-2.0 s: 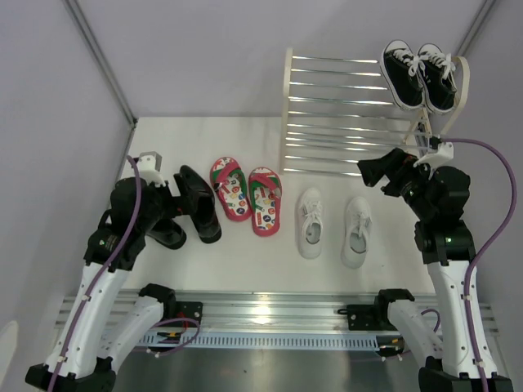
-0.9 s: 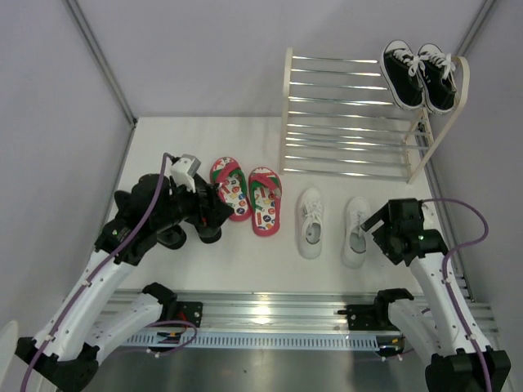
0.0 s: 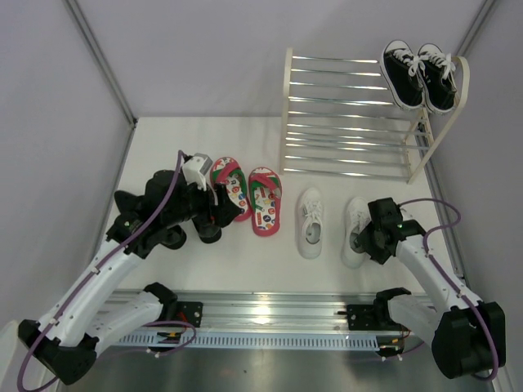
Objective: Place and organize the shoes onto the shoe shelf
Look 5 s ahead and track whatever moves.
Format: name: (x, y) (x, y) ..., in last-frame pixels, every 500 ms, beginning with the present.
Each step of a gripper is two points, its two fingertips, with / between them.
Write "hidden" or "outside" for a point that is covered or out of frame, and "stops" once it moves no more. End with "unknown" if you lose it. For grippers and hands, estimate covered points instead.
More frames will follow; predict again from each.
white sneaker: (356, 233) (356, 233) (356, 226) (370, 202) (382, 187) (388, 177) (390, 173) stops
robot's left gripper: (216, 202)/(240, 210) (217, 202)/(242, 209) (218, 203)/(243, 210) (220, 202)/(245, 209) (222, 202)/(247, 210) (222, 196)/(247, 204) (225, 197)/(250, 205) (230, 196)/(255, 205) (231, 197)/(257, 207) (232, 198)/(257, 209) (226, 203)/(251, 214)
robot's right gripper: (359, 246)/(371, 257) (360, 247)/(366, 252) (362, 244)/(362, 244) (380, 218)/(380, 218) (392, 206)/(392, 206) (398, 193)/(398, 193) (400, 191)/(400, 191) (402, 187)/(402, 187) (392, 180)/(414, 190) (390, 175)/(417, 186) (374, 187)/(400, 195)

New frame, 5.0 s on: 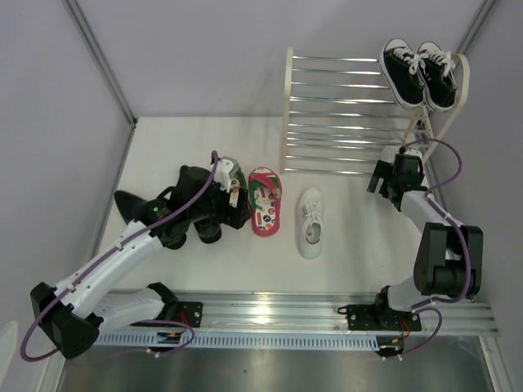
white sneaker: (389, 169) (393, 164) (394, 162) (395, 161) (395, 159) (395, 159) (395, 158) (396, 157) stops
robot's right gripper: (375, 187)/(401, 195) (382, 187)/(397, 191) (388, 185)/(401, 188) (392, 179)/(406, 181) (393, 173)/(406, 175) (389, 172)/(414, 175) (391, 177)/(410, 179) (392, 176)/(408, 178) (393, 175)/(408, 177) (393, 175)/(408, 176) (396, 172)/(411, 174)

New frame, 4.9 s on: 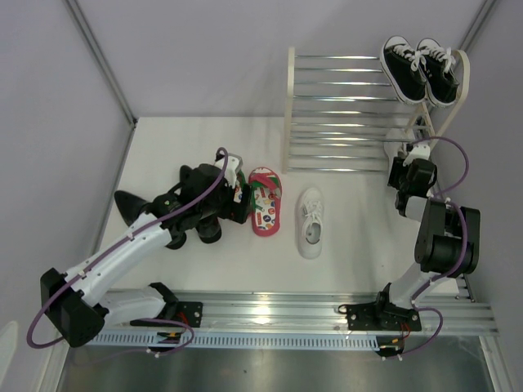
white sneaker: (310, 223) (310, 223) (310, 223) (310, 223) (310, 223) (310, 223) (310, 223) (320, 218) (367, 191) (374, 189) (374, 178)
robot's left gripper: (223, 199)/(250, 209) (225, 199)/(251, 209) (226, 197)/(253, 208) (225, 196)/(251, 207) (222, 210)/(247, 222) (221, 213)/(246, 225) (231, 217)/(255, 230) (240, 219)/(264, 232) (242, 217)/(266, 231) stops
robot's right gripper: (396, 173)/(411, 175) (396, 171)/(411, 173) (393, 170)/(416, 174) (381, 168)/(410, 173) (302, 234)/(329, 233) (314, 235)/(337, 239) (317, 231)/(333, 234) (331, 227)/(331, 227) (380, 196)/(380, 196) (386, 200)/(386, 200) (387, 183)/(387, 183)

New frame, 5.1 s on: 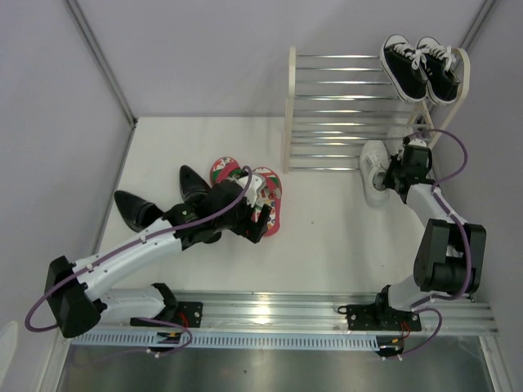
white sneaker: (374, 174) (375, 159) (374, 152) (374, 149) stops
robot's left gripper: (242, 214)/(266, 229) (245, 210)/(269, 225) (251, 206)/(275, 222) (253, 205)/(277, 220) (253, 205)/(277, 220) (252, 203)/(276, 219) (247, 207)/(271, 222) stops
robot's right gripper: (388, 179)/(388, 179) (387, 165)/(387, 165) (386, 158)/(386, 158) (387, 157)/(387, 157) (386, 155)/(392, 157) (376, 144)/(400, 152) (367, 163)/(392, 169) (364, 172)/(385, 176) (367, 171)/(387, 174) (368, 166)/(385, 168) (369, 165)/(386, 167)

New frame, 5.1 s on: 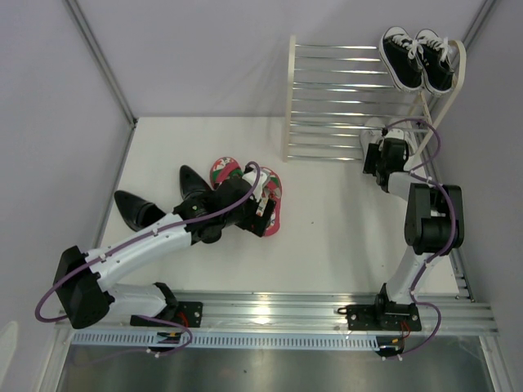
pink patterned flip-flop: (265, 201) (265, 201) (265, 201) (265, 201) (265, 201) (265, 201) (265, 201) (265, 201) (266, 201) (286, 199) (335, 187)
robot's left gripper: (244, 209)/(269, 222) (244, 209)/(269, 222) (244, 209)/(269, 223) (244, 209)/(269, 223) (244, 209)/(269, 223) (243, 188)/(271, 201) (195, 169)/(224, 166) (180, 213)/(208, 206) (181, 217)/(209, 211) (182, 217)/(210, 213) (184, 212)/(212, 208)
robot's right gripper: (370, 165)/(386, 167) (371, 164)/(388, 167) (375, 166)/(391, 169) (383, 165)/(395, 168) (375, 162)/(400, 169) (384, 144)/(414, 154) (312, 184)/(338, 186) (271, 213)/(293, 209) (274, 198)/(276, 197) (307, 188)/(307, 188) (365, 187)/(365, 187)

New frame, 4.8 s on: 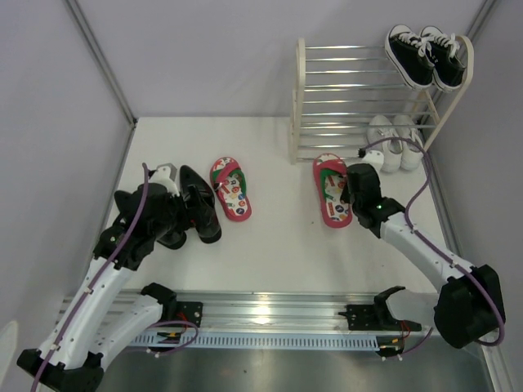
pink patterned flip-flop: (333, 190) (342, 180) (346, 169) (346, 159) (346, 149) (349, 145) (348, 143) stops
robot's left gripper: (184, 214)/(211, 210) (184, 210)/(212, 206) (183, 209)/(211, 205) (184, 205)/(212, 201) (187, 201)/(215, 196) (189, 199)/(217, 194) (190, 197)/(218, 192) (190, 196)/(218, 191) (190, 196)/(218, 191) (177, 210)/(205, 205) (170, 219)/(199, 215)
robot's right gripper: (349, 187)/(349, 187) (367, 179)/(367, 179) (365, 160)/(365, 160) (361, 152)/(361, 152) (362, 143)/(362, 143) (365, 142)/(365, 142) (363, 139)/(363, 139) (354, 136)/(366, 143) (322, 132)/(342, 139) (257, 199)/(273, 193) (235, 191)/(247, 188)

